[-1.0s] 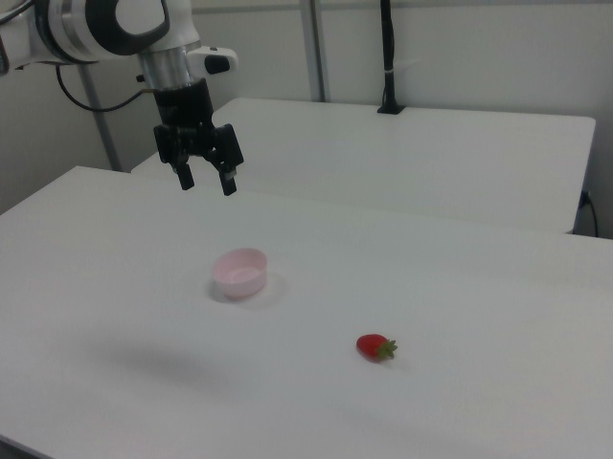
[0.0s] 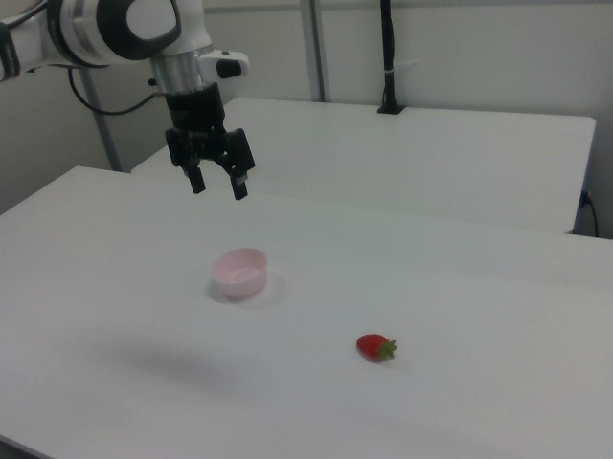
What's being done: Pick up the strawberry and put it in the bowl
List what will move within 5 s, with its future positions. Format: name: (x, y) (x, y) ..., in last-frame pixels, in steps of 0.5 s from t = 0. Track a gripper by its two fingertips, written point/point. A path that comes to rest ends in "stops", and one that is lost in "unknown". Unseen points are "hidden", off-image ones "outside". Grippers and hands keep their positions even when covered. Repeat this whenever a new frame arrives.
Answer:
red strawberry: (375, 347) (375, 347) (375, 347) (375, 347) (375, 347) (373, 348) (369, 350) (367, 351) (366, 351) (365, 351) (361, 344)
gripper: (242, 198)/(203, 192) (297, 227)/(258, 218) (369, 292)/(323, 282) (395, 327)/(344, 330) (398, 345)/(361, 357) (385, 342)/(359, 349) (382, 341)/(355, 347) (391, 351)/(344, 356) (378, 354)/(338, 349) (385, 355)/(346, 350) (379, 357)/(356, 354)

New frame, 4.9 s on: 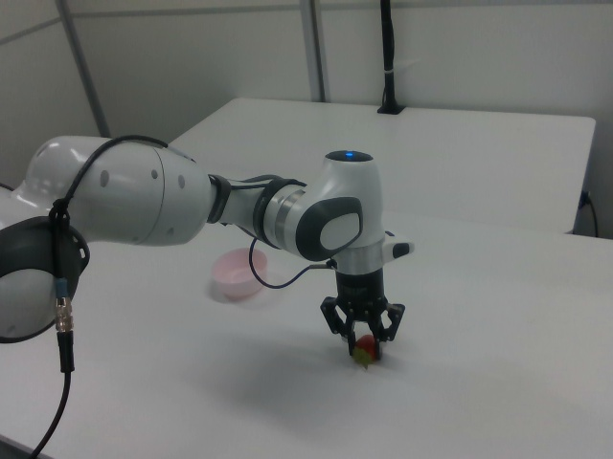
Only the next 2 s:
red strawberry: (365, 350) (348, 323) (266, 267) (245, 265) (235, 272)
gripper: (380, 357)/(356, 354) (367, 335)/(344, 332) (282, 267)/(262, 266) (242, 252)/(211, 248) (225, 206)/(187, 202)

